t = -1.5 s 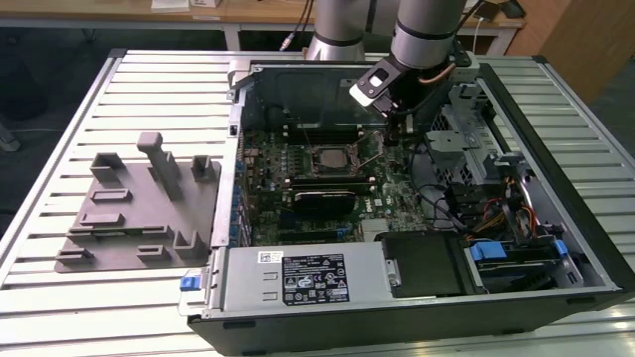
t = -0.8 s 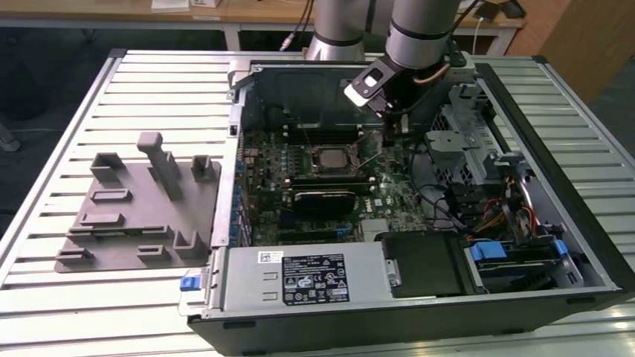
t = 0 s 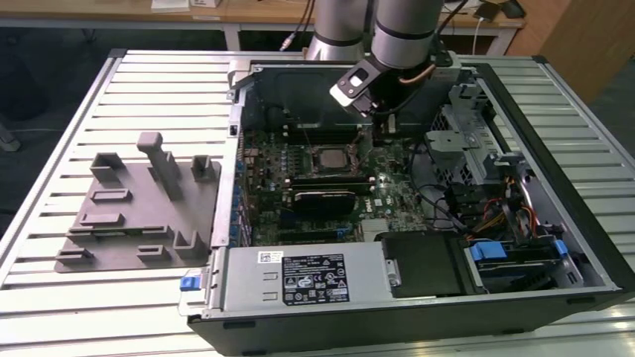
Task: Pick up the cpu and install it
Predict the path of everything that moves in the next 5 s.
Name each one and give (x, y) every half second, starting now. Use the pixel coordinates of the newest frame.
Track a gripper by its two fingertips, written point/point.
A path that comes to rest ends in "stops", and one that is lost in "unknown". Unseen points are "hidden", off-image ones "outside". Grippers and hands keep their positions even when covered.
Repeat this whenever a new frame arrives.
gripper: (375, 149)/(375, 149) (367, 149)/(367, 149) (360, 149)/(360, 149) (357, 149)/(357, 149) (352, 149)/(352, 149) (345, 150)/(345, 150) (340, 151)/(340, 151) (337, 153)/(337, 153) stops

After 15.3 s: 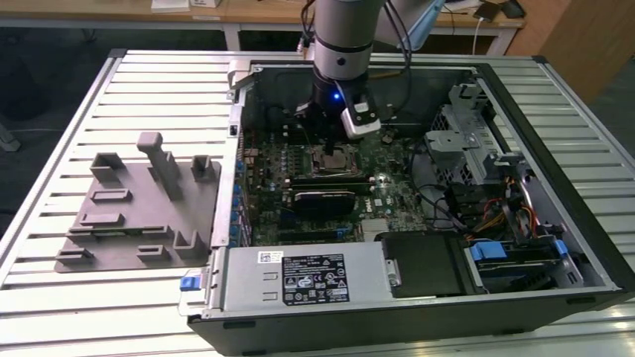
gripper: (328, 155)/(328, 155) (327, 156)/(327, 156) (324, 157)/(324, 157) (323, 158)/(323, 158) (323, 158)/(322, 158) (321, 159)/(321, 159) stops

